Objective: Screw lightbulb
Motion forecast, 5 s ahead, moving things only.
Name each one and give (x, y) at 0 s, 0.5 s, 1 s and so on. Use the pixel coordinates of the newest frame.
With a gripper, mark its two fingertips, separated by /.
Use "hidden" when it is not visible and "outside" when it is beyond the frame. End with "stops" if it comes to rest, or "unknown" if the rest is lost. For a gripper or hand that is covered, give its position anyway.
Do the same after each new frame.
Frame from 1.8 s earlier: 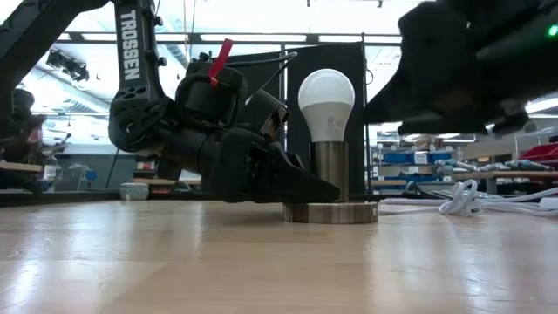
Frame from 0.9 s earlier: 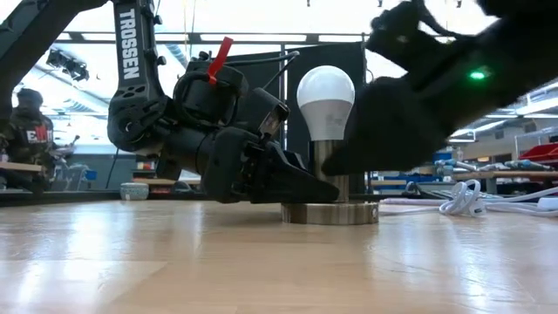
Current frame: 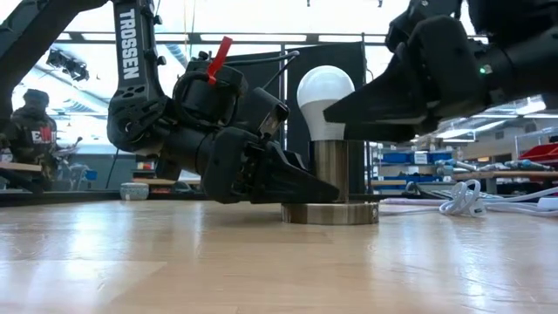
robot's left gripper: (336, 223)/(330, 228) (336, 223)/(329, 228) (336, 223)/(329, 228) (336, 224)/(328, 229) (336, 223)/(332, 227) (336, 223)/(333, 226) (334, 220)/(338, 223) (332, 216)/(339, 220) (336, 218)/(340, 222) (338, 221)/(333, 224) (336, 223)/(330, 225)
robot's right gripper: (324, 118)/(327, 133) (310, 101)/(304, 117) (309, 105)/(304, 119) (310, 110)/(306, 122) (311, 115)/(317, 126) (291, 116)/(309, 125) (297, 119)/(322, 126) (293, 126)/(319, 131) (309, 128)/(332, 139) (352, 106)/(349, 119) (332, 106)/(327, 123)

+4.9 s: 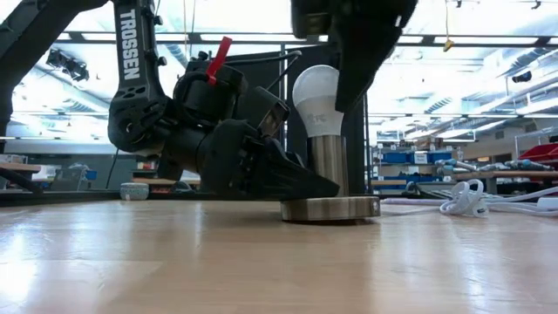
white lightbulb: (321, 99) (322, 100) (323, 100) (324, 100) (327, 100) (330, 100) (327, 100) (322, 99) (328, 96) (325, 90) (325, 89)
robot's left gripper: (337, 222)/(330, 223) (336, 224)/(330, 226) (336, 224)/(330, 226) (336, 224)/(330, 227) (337, 221)/(336, 223) (338, 212)/(343, 211) (338, 210)/(344, 209) (339, 209)/(344, 208) (343, 211)/(340, 215) stops
robot's right gripper: (342, 108)/(335, 124) (315, 121)/(308, 134) (313, 131)/(310, 143) (317, 130)/(316, 143) (313, 131)/(328, 143) (307, 135)/(340, 143) (305, 134)/(346, 141) (295, 105)/(336, 122) (326, 96)/(323, 116) (344, 93)/(296, 104) (344, 115)/(289, 120)

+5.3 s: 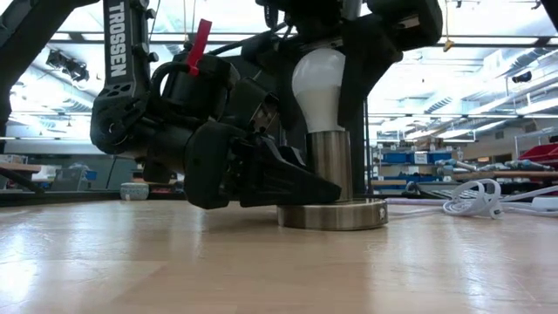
robot's left gripper: (343, 211)/(336, 216) (344, 210)/(337, 215) (343, 211)/(337, 215) (344, 208)/(340, 213) (345, 203)/(342, 206) stops
robot's right gripper: (341, 123)/(287, 126) (336, 131)/(293, 133) (331, 137)/(302, 142) (315, 126)/(315, 141) (285, 114)/(313, 136) (318, 102)/(323, 128) (337, 116)/(300, 121) (341, 118)/(295, 116) (330, 118)/(293, 121) (337, 120)/(299, 127) (339, 135)/(301, 139)

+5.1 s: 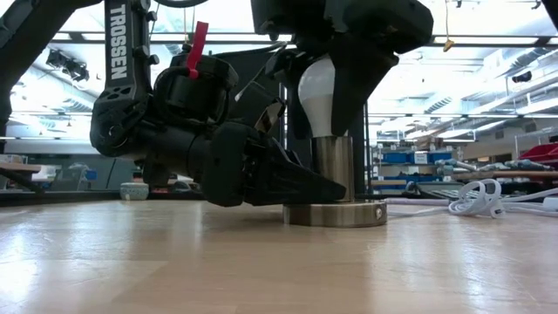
robot's right gripper: (339, 135)/(302, 139) (335, 137)/(300, 139) (331, 138)/(302, 140) (328, 137)/(304, 140) (304, 130)/(304, 140) (300, 128)/(313, 141) (274, 87)/(293, 114) (289, 67)/(308, 95) (300, 87)/(316, 108) (323, 128)/(332, 140) (324, 134)/(332, 143)

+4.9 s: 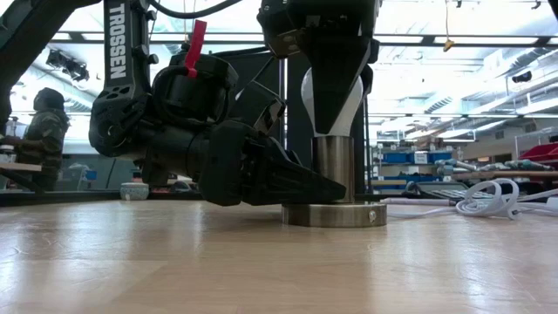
robot's right gripper: (325, 133)/(333, 143) (326, 135)/(332, 143) (341, 137)/(324, 141) (354, 143)/(308, 138) (343, 138)/(300, 130) (362, 105)/(320, 109) (315, 98)/(349, 116) (287, 103)/(350, 120) (299, 130)/(365, 141) (293, 129)/(352, 141) (296, 135)/(348, 145)

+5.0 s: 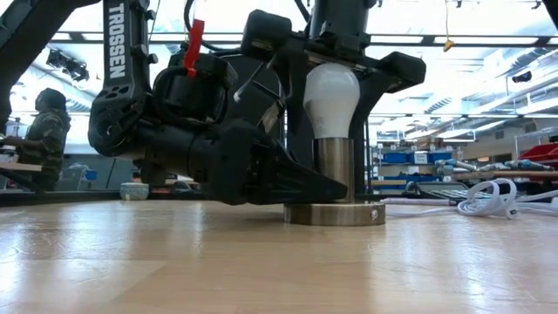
robot's right gripper: (296, 135)/(348, 145) (305, 141)/(352, 148) (312, 143)/(350, 149) (342, 145)/(321, 148) (344, 143)/(317, 149) (301, 94)/(295, 110) (298, 99)/(346, 114) (344, 122)/(386, 127) (363, 108)/(393, 113) (326, 111)/(355, 114) (382, 115)/(401, 107)

